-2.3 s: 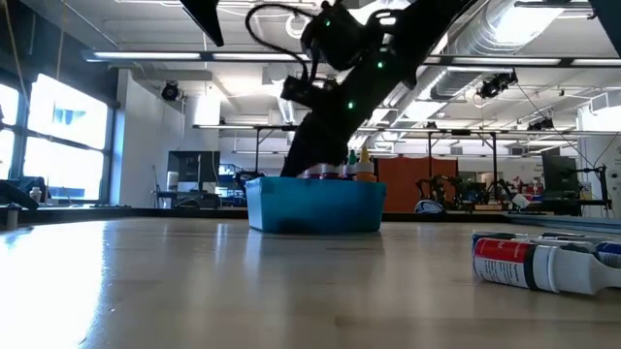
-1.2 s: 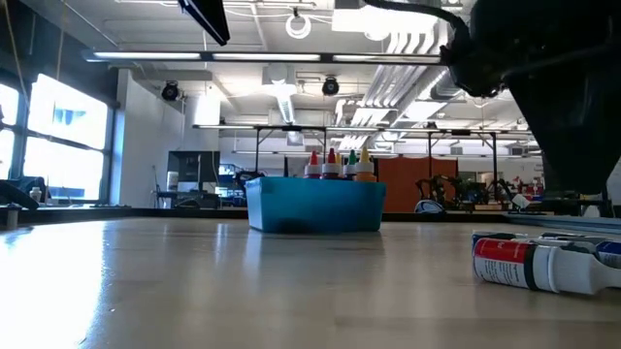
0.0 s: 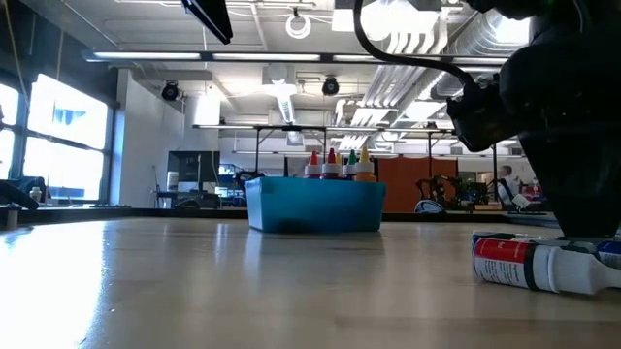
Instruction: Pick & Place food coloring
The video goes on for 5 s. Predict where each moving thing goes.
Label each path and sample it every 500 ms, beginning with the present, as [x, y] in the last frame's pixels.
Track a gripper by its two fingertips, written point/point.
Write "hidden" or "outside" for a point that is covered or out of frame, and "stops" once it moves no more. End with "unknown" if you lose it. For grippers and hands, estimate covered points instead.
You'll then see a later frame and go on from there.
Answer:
small food coloring bottle with white cap: [583, 242] [453, 196] [323, 149] hidden hidden hidden hidden hidden hidden hidden hidden
dark food coloring bottle with white cap: [511, 245] [511, 245] [511, 245] [511, 245] [511, 245] [511, 245] [511, 245] [511, 245] [511, 245] [467, 240] [357, 195]
robot's left gripper: [229, 44]/[231, 40] [229, 44]/[232, 40] [229, 44]/[232, 40] [228, 44]/[230, 39] [229, 44]/[231, 39] [233, 49]/[236, 44] [246, 63]/[249, 59] [255, 71]/[257, 68] stops
robot's right gripper: [585, 280]/[588, 280] [567, 271]/[569, 272] [310, 140]/[315, 143] [287, 162]/[291, 162] [278, 157]/[285, 154] [347, 147]/[346, 150] [493, 187]/[485, 196] [485, 226]/[479, 234] [491, 266]/[483, 268] [447, 250]/[444, 252] [348, 206]/[348, 208]

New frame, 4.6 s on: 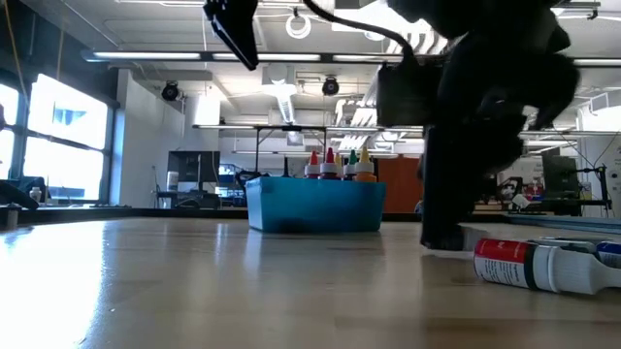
dark food coloring bottle with white cap: [456, 238] [333, 184] [308, 155] hidden hidden hidden hidden hidden hidden hidden hidden
small food coloring bottle with white cap: [569, 249] [569, 249] [569, 249] [569, 249] [569, 249] [569, 249] [569, 249] [567, 249] [412, 190] [315, 155] [308, 156]
robot's left gripper: [255, 71]/[257, 67] [254, 71]/[256, 67] [242, 75]/[243, 71] [243, 74]/[244, 71] [255, 71]/[257, 66] [316, 45]/[306, 25] [348, 85]/[330, 56] [356, 103]/[342, 76] [354, 106]/[344, 73] [357, 105]/[352, 73] [266, 151]/[260, 140]
robot's right gripper: [429, 242]/[427, 244] [312, 180]/[314, 182] [287, 149]/[291, 149] [279, 111]/[281, 116] [436, 126]/[420, 140] [584, 183]/[558, 196] [556, 219]/[530, 227] [555, 272]/[526, 266] [451, 243]/[447, 242] [298, 156]/[301, 156] [301, 160]/[306, 159]

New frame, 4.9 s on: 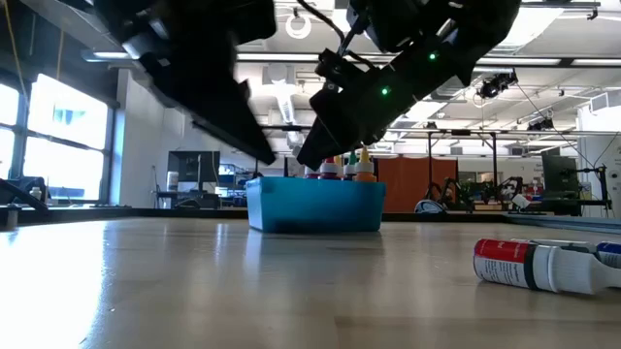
red-label food coloring bottle: [543, 267] [543, 267] [543, 267] [543, 267] [543, 267] [543, 267] [539, 267] [538, 267] [541, 267] [546, 267] [502, 248]
robot's left gripper: [274, 157]/[271, 148] [267, 138]/[260, 127] [303, 122]/[300, 103] [405, 78]/[396, 47] [506, 153]/[516, 138] [497, 225]/[498, 222] [502, 236]/[504, 236] [500, 256]/[502, 261] [505, 260]/[512, 268] [509, 260]/[514, 265] [498, 257]/[499, 258]
robot's right gripper: [300, 159]/[304, 158] [295, 160]/[301, 160] [311, 81]/[316, 83] [459, 11]/[453, 29] [464, 33]/[458, 45] [486, 45]/[478, 62] [599, 189]/[568, 202] [558, 191]/[537, 206] [556, 189]/[534, 204] [541, 188]/[523, 202] [542, 188]/[523, 202]

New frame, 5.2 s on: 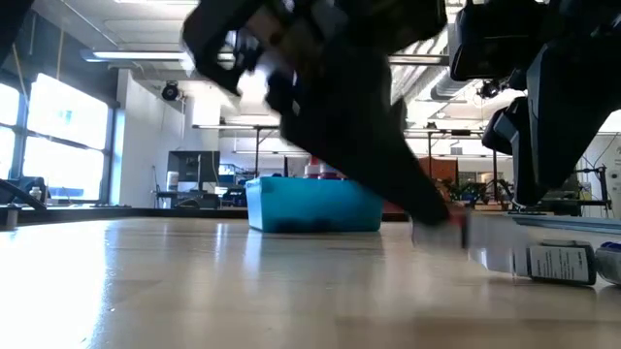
red-label food coloring bottle: [473, 236] [360, 176] [303, 171] hidden hidden hidden hidden hidden hidden hidden hidden
black-label food coloring bottle: [537, 260] [537, 260] [537, 260] [537, 260] [537, 260] [539, 259] [540, 255] [417, 194] [294, 133] hidden hidden
robot's left gripper: [442, 229]/[441, 228] [335, 142]/[334, 145] [302, 175]/[303, 177] [296, 190]/[299, 193] [282, 138]/[287, 141] [284, 36]/[290, 33] [246, 6]/[251, 3] outside stops
robot's right gripper: [541, 187]/[522, 201] [538, 184]/[520, 199] [538, 184]/[519, 199] [501, 183]/[490, 194] [465, 175]/[459, 183] [494, 195]/[476, 202] [526, 301]/[505, 286] [464, 262]/[459, 258] [278, 126]/[283, 125] [272, 144]/[279, 141] [457, 72]/[431, 90]

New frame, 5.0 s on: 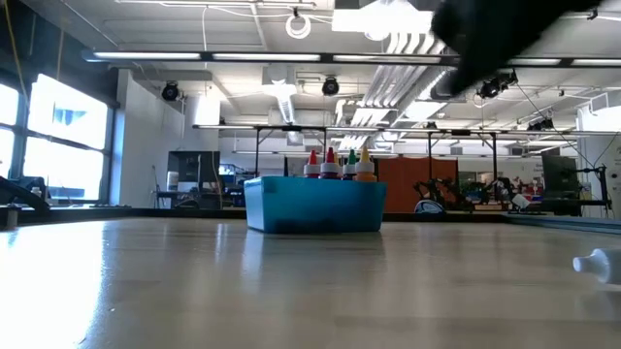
blue-label food coloring bottle: [611, 266] [585, 263] [559, 260] [543, 259] hidden hidden hidden hidden hidden hidden hidden
robot's left gripper: outside outside outside outside outside outside [292, 32]/[290, 22] [225, 16]/[220, 3] [165, 14]/[141, 4] [148, 41]/[123, 34] [140, 54]/[115, 47]
robot's right gripper: [457, 72]/[431, 90] outside/[600, 230] outside/[588, 299] [375, 211]/[371, 208] [288, 160]/[292, 158] [281, 113]/[286, 108] [395, 24]/[395, 27] [474, 27]/[470, 32] [490, 49]/[485, 52] [493, 56]/[485, 60] [496, 66]/[487, 69]

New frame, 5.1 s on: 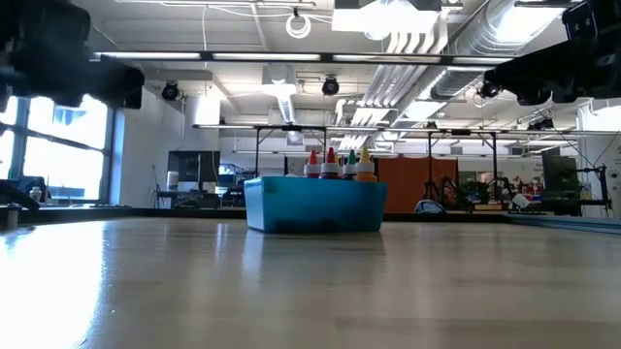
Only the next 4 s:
robot's left gripper: [139, 77]/[113, 71] [142, 109]/[118, 103] [142, 109]/[119, 103] [142, 110]/[119, 104] [141, 91]/[117, 84] [139, 66]/[116, 57] stops

